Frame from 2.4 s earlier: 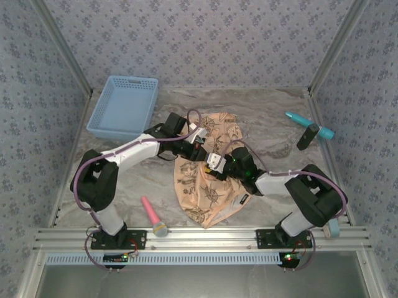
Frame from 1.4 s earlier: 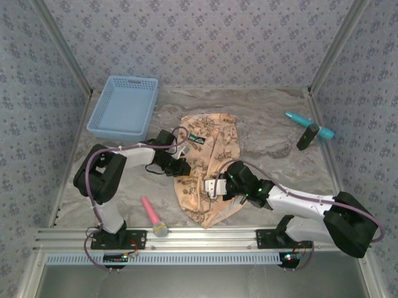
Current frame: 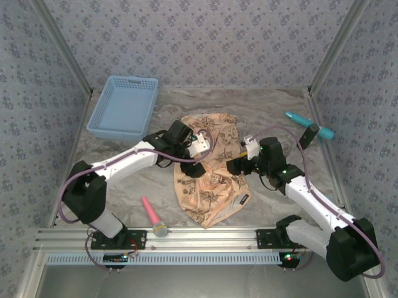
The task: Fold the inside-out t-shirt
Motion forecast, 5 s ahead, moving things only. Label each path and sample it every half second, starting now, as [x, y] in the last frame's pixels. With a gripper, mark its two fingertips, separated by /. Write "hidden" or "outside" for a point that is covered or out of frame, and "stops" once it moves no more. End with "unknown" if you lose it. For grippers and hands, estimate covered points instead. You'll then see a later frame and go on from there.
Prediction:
robot's left gripper: [197, 157]/[204, 171] [207, 163]/[207, 163] [201, 168]/[201, 168] [198, 167]/[198, 168] [187, 166]/[187, 167] [186, 164]/[192, 170] [193, 177]/[200, 185] [199, 180]/[199, 180] [207, 180]/[207, 180] [206, 181]/[207, 181] [195, 183]/[195, 183]
robot's right gripper: [227, 162]/[240, 156] [220, 164]/[230, 159] [209, 174]/[214, 164] [205, 167]/[205, 167] [205, 170]/[205, 170] [209, 180]/[209, 180] [211, 171]/[211, 171] [213, 172]/[222, 170] [214, 180]/[221, 181] [215, 175]/[216, 175] [223, 184]/[226, 184]

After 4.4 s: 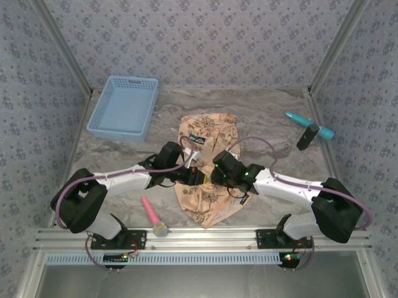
robot's left gripper: [207, 181]/[207, 181] [195, 182]/[196, 182] [198, 184]/[198, 185] [200, 182]/[200, 182] [195, 173]/[200, 174] [194, 178]/[199, 179] [195, 174]/[195, 174] [194, 163]/[194, 163] [194, 179]/[194, 179] [189, 170]/[189, 170] [188, 172]/[188, 172]
robot's right gripper: [214, 176]/[217, 177] [221, 181]/[221, 181] [216, 181]/[226, 180] [224, 177]/[226, 177] [219, 171]/[229, 171] [219, 179]/[224, 180] [217, 171]/[217, 171] [222, 183]/[227, 181] [211, 178]/[221, 177] [206, 182]/[207, 181] [205, 203]/[208, 199]

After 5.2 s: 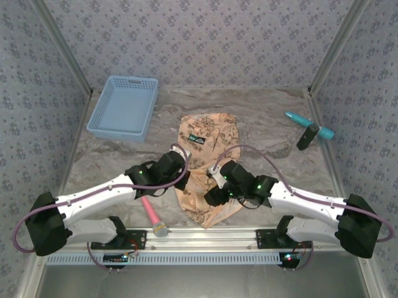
peach patterned t-shirt: [210, 169] [210, 169] [207, 168] [205, 168] [205, 173] [205, 176] [206, 179] [208, 165] [213, 128] [209, 132] [201, 145]
robot's left gripper: [186, 174]/[187, 174] [186, 174]/[186, 174] [172, 150]/[172, 150] [179, 150]/[179, 150] [202, 192]/[202, 193] [208, 205]/[208, 205] [207, 202]/[207, 202] [197, 186]/[197, 187] [163, 108]/[163, 109] [175, 168]/[175, 169] [171, 194]/[171, 195]
robot's right gripper: [205, 197]/[213, 190] [203, 188]/[203, 188] [219, 182]/[229, 179] [220, 173]/[230, 169] [228, 133]/[240, 134] [210, 131]/[220, 131] [206, 139]/[215, 138] [223, 123]/[224, 123] [264, 64]/[264, 65] [261, 117]/[264, 118] [251, 155]/[262, 160]

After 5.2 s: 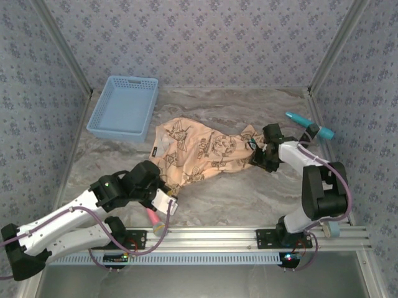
peach patterned t-shirt: [198, 151] [200, 148] [202, 151] [193, 153] [192, 152] [211, 143] [211, 146] [210, 175] [210, 178] [210, 177] [208, 169]
robot's left gripper: [170, 193]/[170, 193] [167, 168]/[167, 168] [157, 134]/[157, 134] [164, 149]/[164, 149] [162, 148]/[162, 148] [153, 111]/[153, 111] [140, 119]/[141, 120] [154, 143]/[154, 144] [154, 152]/[154, 152] [154, 152]/[154, 152] [151, 137]/[151, 137]
robot's right gripper: [252, 164]/[261, 168] [258, 145]/[258, 145] [269, 109]/[278, 114] [231, 180]/[241, 180] [240, 172]/[240, 172] [282, 110]/[283, 110] [295, 123]/[296, 123] [253, 139]/[256, 140] [244, 151]/[253, 153] [246, 158]/[248, 158] [254, 136]/[255, 137]

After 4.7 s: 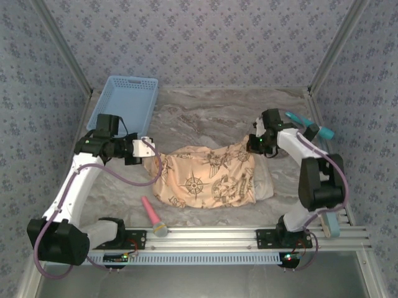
peach patterned t-shirt: [210, 176] [208, 172] [208, 176] [208, 176] [208, 176] [206, 162] [203, 139] [207, 139] [213, 144] [217, 141] [218, 147]
robot's left gripper: [153, 151]/[153, 151] [149, 138]/[149, 138] [154, 163]/[154, 164] [153, 164]/[153, 164] [153, 164]/[153, 164] [153, 161]/[153, 161] [140, 96]/[140, 97] [142, 107]/[142, 108] [139, 73]/[139, 73] [140, 86]/[141, 87] [137, 99]/[137, 100]
robot's right gripper: [248, 150]/[248, 150] [258, 139]/[260, 139] [248, 168]/[256, 171] [246, 164]/[247, 165] [248, 164]/[256, 166] [249, 161]/[249, 161] [271, 118]/[271, 118] [298, 108]/[299, 108] [301, 77]/[302, 77] [319, 99]/[319, 99] [328, 113]/[329, 112]

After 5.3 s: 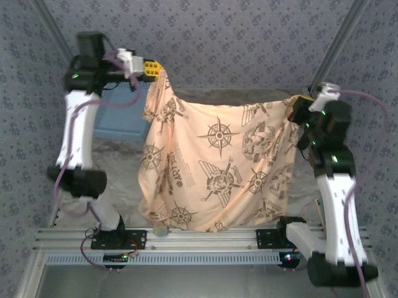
peach patterned t-shirt: [216, 160] [209, 161] [210, 160] [211, 158] [216, 150] [218, 145] stops
robot's left gripper: [163, 71]/[163, 72] [178, 83]/[182, 99] [158, 87]/[176, 89] [165, 139]/[184, 138] [174, 120]/[192, 119] [175, 114]/[194, 115] [152, 146]/[174, 144] [146, 169]/[168, 165] [148, 171]/[166, 165] [159, 171]/[162, 170] [164, 170]/[172, 169]
robot's right gripper: [300, 98]/[300, 98] [274, 111]/[283, 115] [247, 141]/[257, 144] [255, 171]/[264, 176] [263, 170]/[271, 175] [258, 159]/[268, 163] [204, 199]/[212, 191] [198, 201]/[204, 195] [191, 196]/[199, 188] [186, 191]/[186, 191] [206, 184]/[213, 185]

